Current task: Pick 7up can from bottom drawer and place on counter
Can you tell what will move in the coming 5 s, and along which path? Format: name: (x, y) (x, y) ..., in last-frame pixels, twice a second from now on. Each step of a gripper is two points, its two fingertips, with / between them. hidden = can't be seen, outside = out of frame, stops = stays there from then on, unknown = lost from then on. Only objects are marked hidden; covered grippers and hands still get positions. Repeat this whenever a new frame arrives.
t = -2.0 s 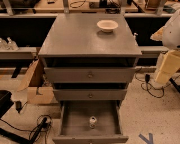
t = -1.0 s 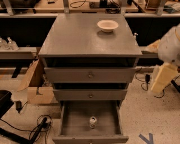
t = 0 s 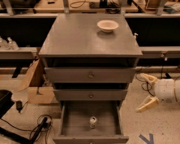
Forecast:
robot gripper: (140, 74)/(136, 111) (139, 76)/(136, 111) (137, 76)/(134, 112) (126, 81)/(121, 113) (118, 87)/(112, 114) (114, 92)/(109, 118) (112, 96)/(108, 122) (103, 101)/(100, 126) (96, 106)/(92, 130) (93, 108)/(91, 131) (91, 112)/(89, 129)

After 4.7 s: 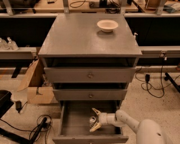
7up can: (93, 122) (93, 122) (92, 122) (92, 123) (96, 121) (100, 115) (105, 99) (110, 80) (111, 68) (110, 58) (102, 44)
robot gripper: (93, 109)/(90, 131) (90, 113)/(89, 127) (89, 116)/(88, 126) (89, 116)/(88, 125) (92, 114)/(92, 123) (96, 106)/(96, 116) (100, 90)/(100, 100) (105, 70)/(105, 80) (106, 57)/(105, 67) (105, 47)/(103, 56) (98, 33)/(95, 41)

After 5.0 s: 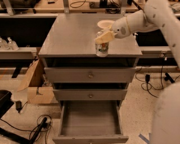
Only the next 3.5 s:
7up can: (102, 44) (90, 34) (82, 29) (77, 28) (72, 31) stops
robot gripper: (98, 33)/(95, 41) (85, 24)/(82, 30) (78, 19)/(74, 24) (72, 19)/(69, 24) (67, 22)/(64, 27) (67, 22)/(64, 27) (67, 22)/(62, 30) (66, 22)/(60, 32)

